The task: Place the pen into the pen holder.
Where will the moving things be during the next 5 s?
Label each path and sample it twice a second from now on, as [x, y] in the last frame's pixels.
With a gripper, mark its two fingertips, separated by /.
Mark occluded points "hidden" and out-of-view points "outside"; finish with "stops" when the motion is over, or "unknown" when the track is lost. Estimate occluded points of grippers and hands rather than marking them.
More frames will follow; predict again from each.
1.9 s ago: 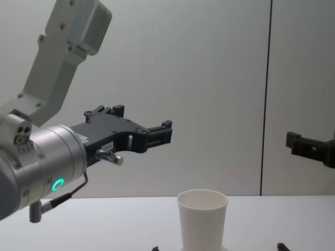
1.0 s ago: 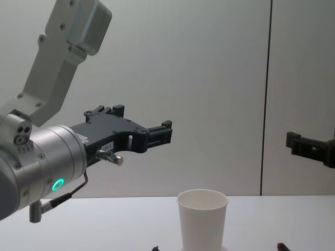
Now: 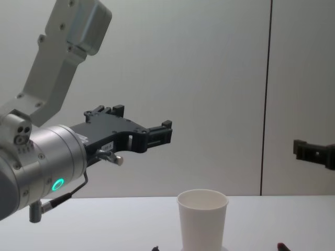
black marker with red ends: [285, 248] [285, 248] [285, 248] [285, 248] hidden [285, 248] [285, 248] [285, 248] [286, 243] [284, 219] [275, 187]
right gripper: [297, 146]/[334, 145] [283, 178]/[326, 175] [272, 209]/[315, 203] [272, 232]/[311, 224] [271, 250]/[309, 241] [267, 250]/[305, 250] [268, 250]/[306, 250] [285, 250]/[306, 250] [294, 246]/[302, 245] [282, 219]/[291, 218] [267, 186]/[278, 183]

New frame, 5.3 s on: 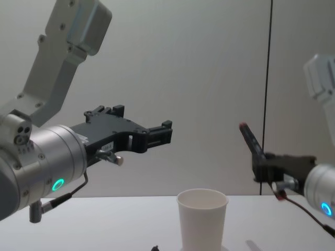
black marker with red ends: [262, 161] [236, 134] [218, 135] [207, 144] [199, 149] [198, 157] [198, 178] [202, 209] [206, 208] stops
right gripper: [256, 159]/[267, 157] [231, 133]/[242, 131] [214, 135]/[225, 132] [203, 144]/[214, 141] [195, 150]/[206, 147] [194, 155]/[205, 151] [190, 165]/[207, 158] [182, 168]/[214, 160] [184, 159]/[224, 152] [201, 144]/[243, 140] [231, 139]/[277, 138]

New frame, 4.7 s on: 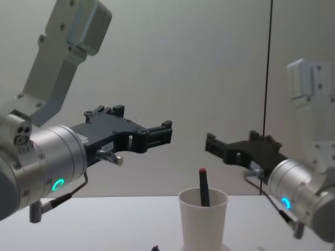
left gripper: [120, 109]/[168, 124] [120, 109]/[168, 124] [120, 109]/[168, 124] [116, 114]/[164, 128] [106, 131]/[154, 142] [98, 169]/[146, 178] [101, 207]/[146, 216] [99, 225]/[142, 235] [96, 239]/[137, 249] [107, 247]/[147, 250] [113, 250]/[153, 250]
right gripper: [210, 138]/[253, 135] [245, 139]/[293, 140] [272, 142]/[321, 145] [283, 144]/[333, 147] [288, 145]/[334, 148] stops

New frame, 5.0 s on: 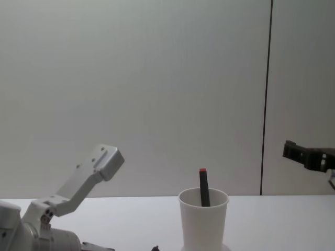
black and clear ballpoint pen: [155, 249] [155, 249] [143, 249] [142, 249] [142, 247] [122, 226] [112, 183] [114, 138] [136, 102] [164, 81] [182, 77]
left gripper: [113, 250]/[153, 250] [115, 250]/[155, 250] [119, 250]/[145, 250] [124, 250]/[136, 250] [123, 248]/[130, 249] [112, 228]/[121, 230] [101, 185]/[111, 188] [103, 141]/[113, 143] [124, 106]/[134, 108] [150, 87]/[161, 89] [167, 84]/[178, 87]

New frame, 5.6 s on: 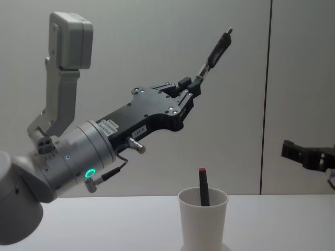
black and clear ballpoint pen: [203, 73] [205, 72] [205, 72] [205, 72] [205, 72] [205, 72] [205, 72] [205, 72] [205, 72] [208, 72] [213, 72]
left gripper: [188, 81]/[198, 84] [190, 80]/[200, 84] [190, 80]/[200, 84] [190, 80]/[200, 84] [190, 80]/[200, 84] [190, 80]/[200, 84] [190, 80]/[200, 84] [190, 80]/[200, 84] [190, 80]/[200, 84] [188, 79]/[202, 85] [183, 78]/[208, 89]
right gripper: [287, 145]/[334, 148] [272, 135]/[318, 139] [252, 111]/[291, 119] [244, 83]/[280, 96] [237, 54]/[270, 72] [228, 37]/[258, 58] [218, 40]/[245, 57] [208, 42]/[233, 56] [204, 43]/[224, 53] [208, 43]/[223, 50] [211, 40]/[226, 46]

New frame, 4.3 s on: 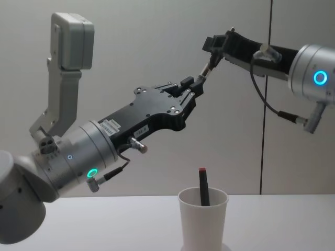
black and clear ballpoint pen: [206, 72] [211, 72] [217, 73] [228, 75] [246, 82] [259, 90] [254, 108] [243, 131] [234, 149] [227, 164] [214, 207]
left gripper: [190, 80]/[200, 84] [185, 78]/[206, 87] [180, 77]/[212, 91] [177, 76]/[216, 94] stops
right gripper: [207, 44]/[222, 51] [210, 41]/[225, 47] [213, 38]/[227, 44] [222, 40]/[235, 44] [240, 49]/[253, 52] [252, 59]/[265, 61] [246, 75]/[259, 75] [236, 94]/[248, 94] [226, 106]/[238, 105] [219, 111]/[231, 110] [205, 111]/[229, 112]

